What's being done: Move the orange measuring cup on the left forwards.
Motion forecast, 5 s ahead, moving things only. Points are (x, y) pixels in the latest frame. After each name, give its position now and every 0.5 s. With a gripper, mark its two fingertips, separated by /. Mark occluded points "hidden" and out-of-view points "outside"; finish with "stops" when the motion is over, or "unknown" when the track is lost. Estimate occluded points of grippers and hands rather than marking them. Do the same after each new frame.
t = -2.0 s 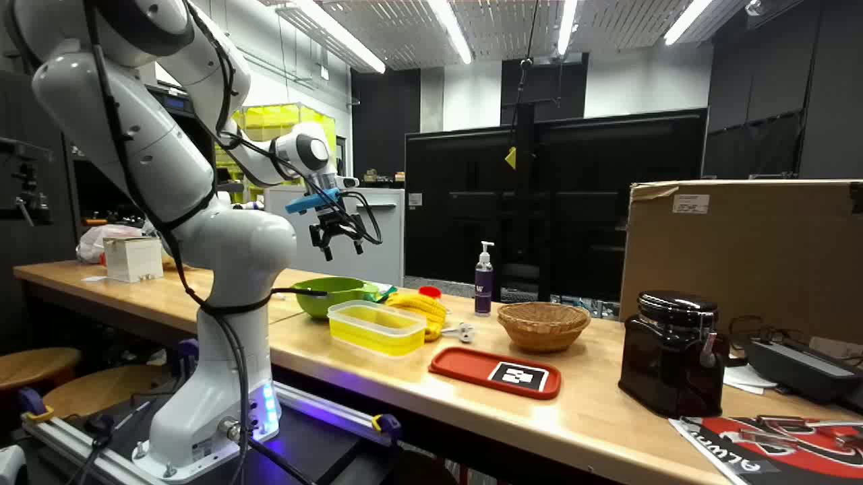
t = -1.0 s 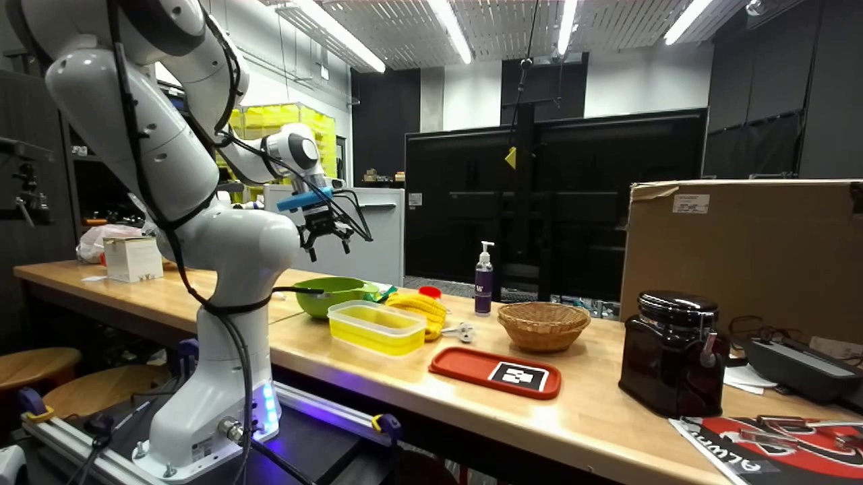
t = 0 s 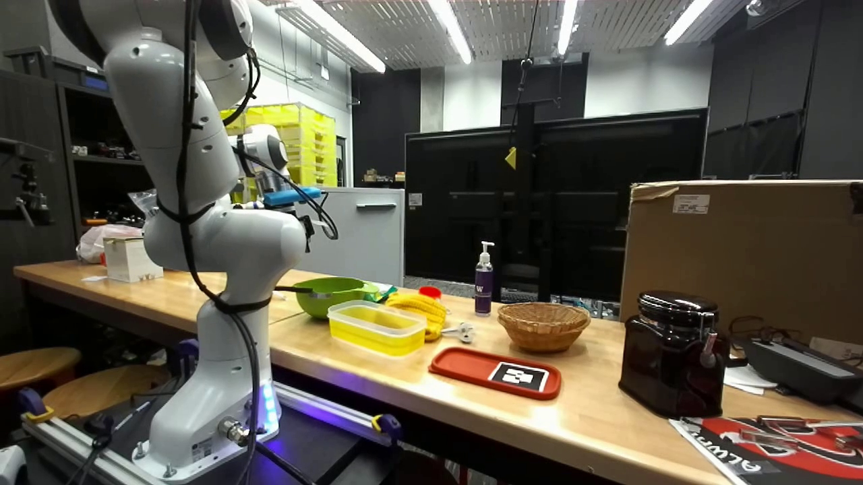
gripper: (306, 253)/(278, 261) (304, 251)/(283, 260) (281, 251)/(268, 261) (275, 255)/(264, 265) (278, 256)/(268, 265) (278, 258)/(270, 267) (279, 269)/(273, 278) (277, 276)/(272, 283) (278, 280)/(274, 287) (279, 282)/(276, 289) (282, 285)/(279, 292)

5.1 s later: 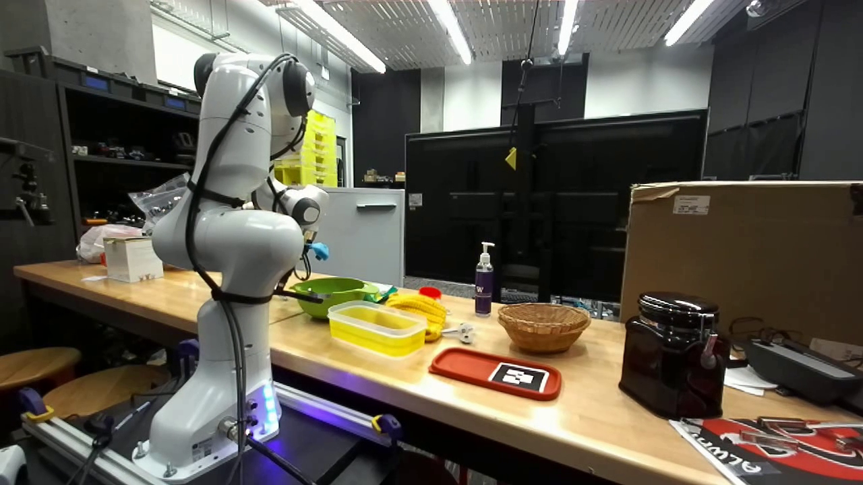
gripper: (282, 286)/(279, 293) (283, 290)/(277, 297) (285, 294)/(276, 300) (282, 294)/(278, 297) (274, 295)/(272, 297) (266, 293)/(263, 294) (270, 274)/(268, 275) (295, 256)/(291, 257) (302, 253)/(298, 254) (274, 259)/(269, 260) (256, 263)/(251, 263)

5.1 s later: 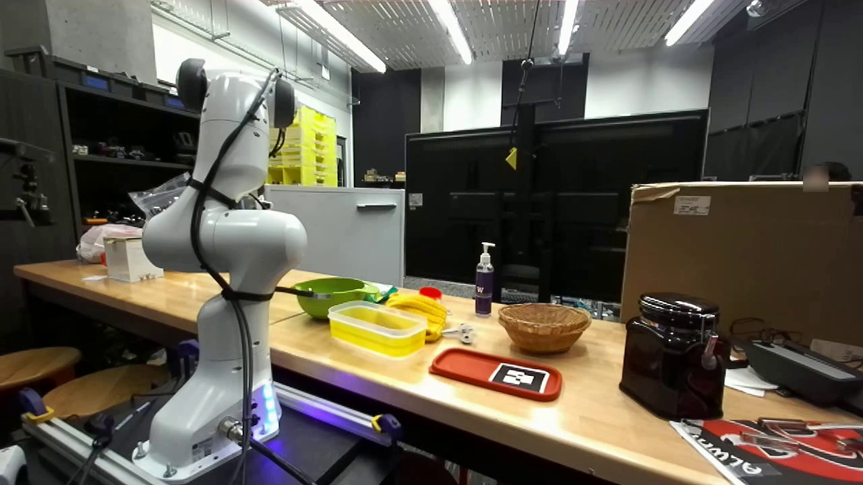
gripper: (254, 264)/(250, 264) (245, 271)/(241, 271) (232, 274)/(229, 274) (231, 275)/(228, 274) (232, 275)/(229, 275) (232, 275)/(229, 275) (234, 275)/(231, 274) (245, 275)/(243, 274) (248, 280)/(248, 278) (248, 288)/(251, 286) (232, 299)/(237, 299)

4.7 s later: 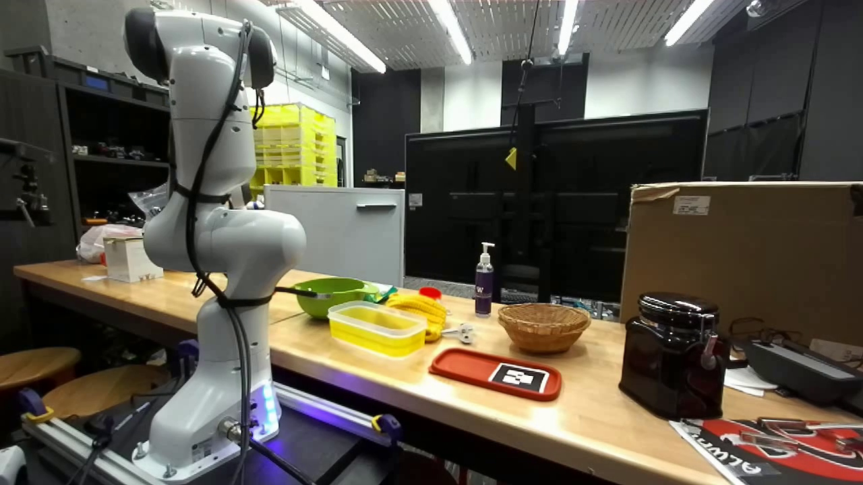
gripper: (244, 292)/(248, 291) (226, 301)/(232, 300) (234, 301)/(240, 301) (237, 303)/(243, 303) (241, 305)/(247, 304) (243, 305)/(249, 304) (243, 306)/(249, 304) (243, 306)/(249, 305) (241, 306)/(251, 304) (232, 304)/(257, 299) (227, 287)/(256, 281)

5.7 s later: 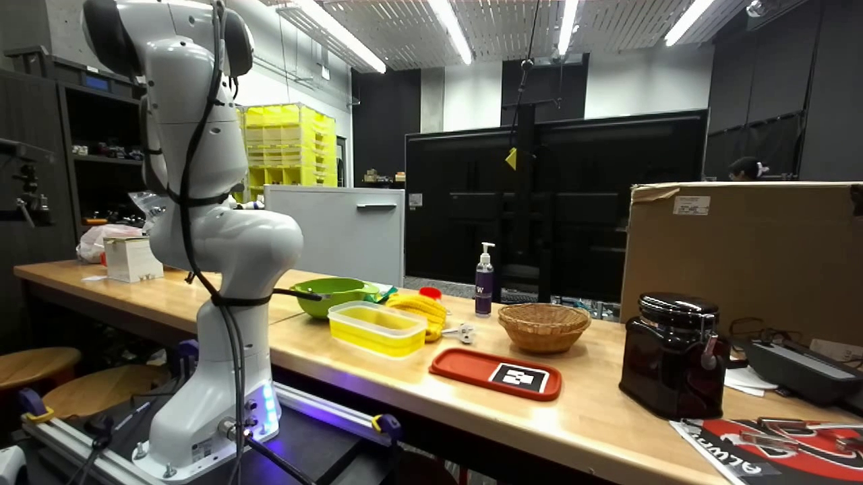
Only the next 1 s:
gripper: (222, 271)/(238, 264) (234, 264)/(236, 258) (242, 249)/(230, 246)

